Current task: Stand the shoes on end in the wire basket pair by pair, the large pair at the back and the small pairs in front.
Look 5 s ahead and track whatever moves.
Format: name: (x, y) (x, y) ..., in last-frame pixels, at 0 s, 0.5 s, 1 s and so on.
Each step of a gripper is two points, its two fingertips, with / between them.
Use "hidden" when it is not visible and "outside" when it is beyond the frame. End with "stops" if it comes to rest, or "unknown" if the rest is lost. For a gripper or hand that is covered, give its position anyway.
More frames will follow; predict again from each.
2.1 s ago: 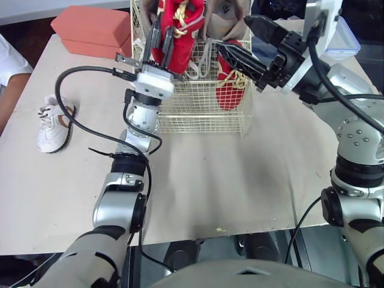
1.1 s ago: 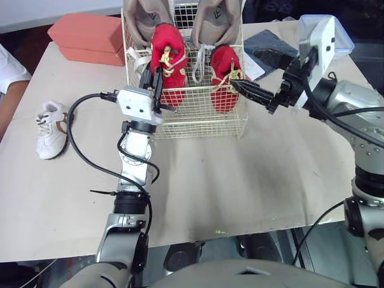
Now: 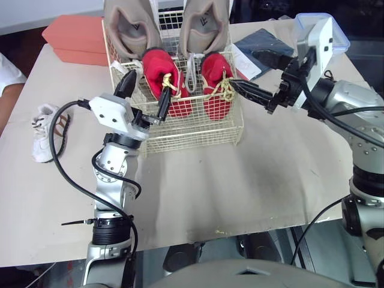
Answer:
left gripper: (134, 70)/(168, 86) (124, 58)/(161, 74) (124, 60)/(162, 75) (126, 62)/(164, 77) (136, 69)/(169, 84) (147, 78)/(174, 100) (159, 86)/(179, 117) (172, 95)/(186, 136) (180, 103)/(189, 147) (180, 107)/(188, 151) (182, 106)/(189, 149)
right gripper: (229, 82)/(252, 53) (228, 80)/(252, 52) (227, 79)/(251, 51) (226, 79)/(250, 51) (232, 82)/(256, 53) (271, 87)/(296, 66) (310, 93)/(337, 78) (330, 104)/(355, 95) (333, 106)/(343, 102) (326, 110)/(347, 101) (324, 102)/(342, 97)

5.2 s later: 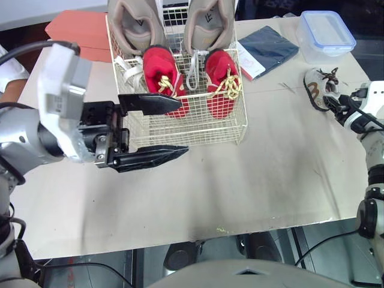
small white and brown sneaker: (322, 89) (328, 45) (275, 70) (218, 109) (213, 101) (209, 93) (210, 48) (215, 51) (215, 57) (223, 78) (216, 89)
left gripper: (183, 104)/(189, 148) (177, 98)/(185, 141) (156, 90)/(164, 132) (142, 85)/(149, 121) (153, 85)/(161, 111) (163, 85)/(173, 102) (164, 60)/(179, 66) (172, 68)/(187, 72) (179, 79)/(190, 92) (160, 83)/(177, 113) (166, 99)/(179, 132)
right gripper: (324, 97)/(338, 96) (337, 63)/(348, 58) (299, 81)/(305, 80) (254, 114)/(258, 110) (252, 116)/(259, 95) (250, 118)/(259, 79) (242, 90)/(257, 57) (239, 46)/(245, 38) (234, 55)/(240, 47) (239, 77)/(245, 67) (233, 93)/(240, 85)

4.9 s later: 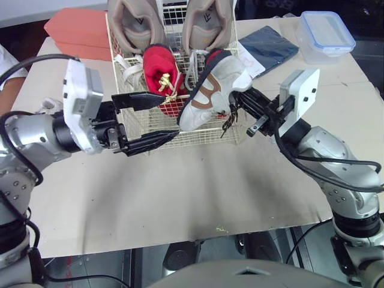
small white and brown sneaker: (215, 90) (223, 87) (240, 83) (246, 80) (235, 69) (228, 66) (227, 71) (225, 79) (223, 87) (221, 96) (222, 95)
left gripper: (166, 99)/(180, 131) (164, 99)/(177, 133) (166, 100)/(178, 134) (169, 98)/(179, 132) (190, 92)/(202, 126) (205, 90)/(216, 115) (210, 89)/(220, 102) (210, 95)/(219, 106) (209, 103)/(217, 114) (207, 110)/(215, 123) (204, 107)/(210, 126)
right gripper: (232, 94)/(238, 86) (239, 90)/(248, 80) (257, 84)/(267, 73) (264, 80)/(275, 68) (251, 64)/(263, 52) (241, 65)/(256, 47) (234, 78)/(254, 52) (235, 85)/(252, 61) (238, 91)/(250, 72) (241, 96)/(249, 83) (243, 91)/(249, 80)

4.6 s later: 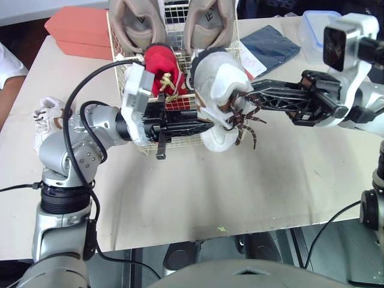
small white and brown sneaker: (52, 127) (52, 127) (52, 127) (52, 127) (52, 127) (52, 127) (52, 127) (52, 127) (52, 126) (54, 125) (59, 119)
left gripper: (207, 112)/(214, 124) (204, 105)/(210, 127) (198, 101)/(203, 130) (183, 104)/(189, 133) (168, 106)/(176, 136) (134, 108)/(146, 133) (73, 108)/(92, 119) (24, 112)/(50, 112) (29, 128)/(52, 125) (41, 131)/(55, 128) (46, 126)/(60, 122)
right gripper: (241, 97)/(248, 85) (243, 89)/(249, 79) (244, 85)/(249, 75) (240, 95)/(245, 87) (237, 106)/(242, 98) (231, 107)/(238, 90) (221, 95)/(232, 53) (213, 87)/(227, 25) (211, 91)/(225, 32) (212, 94)/(226, 37) (212, 95)/(226, 38)

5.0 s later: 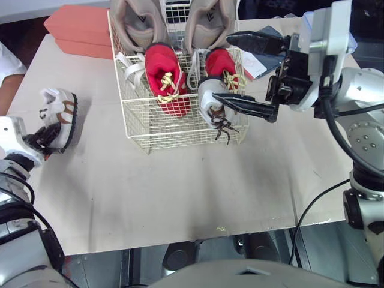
small white and brown sneaker: (216, 103) (216, 103) (216, 103) (216, 103) (216, 103) (223, 106) (223, 106) (218, 104) stops
small white and brown sneaker: (59, 119) (25, 45) (51, 3) (150, 9) (197, 36) (217, 40) (219, 55) (208, 76) (182, 75) (144, 60) (137, 94)
left gripper: (46, 126)/(60, 122) (12, 62)/(28, 56) (21, 0)/(42, 0) (126, 0)/(148, 0) (175, 40)/(200, 38) (176, 43)/(199, 74) (181, 49)/(197, 91) (188, 56)/(196, 95) (164, 52)/(173, 85) (120, 42)/(135, 67) (114, 87)/(129, 102)
right gripper: (212, 95)/(226, 38) (212, 86)/(228, 31) (218, 56)/(239, 9) (217, 11)/(245, 0) (197, 0)/(219, 0) (220, 17)/(234, 9) (223, 44)/(233, 27) (214, 79)/(221, 52) (219, 96)/(225, 60) (235, 100)/(239, 57) (242, 113)/(249, 66)

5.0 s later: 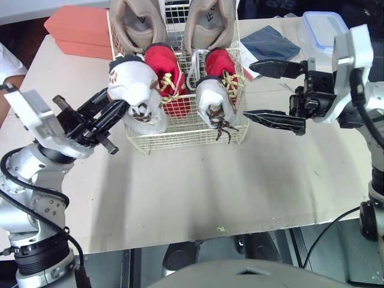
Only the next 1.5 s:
small white and brown sneaker: (137, 94) (146, 105) (146, 109) (147, 110)
left gripper: (114, 87)/(129, 102) (125, 100)/(140, 114) (127, 108)/(149, 125) (103, 123)/(128, 140)
right gripper: (242, 113)/(249, 66) (241, 111)/(247, 62) (242, 112)/(247, 62) (258, 120)/(267, 80)

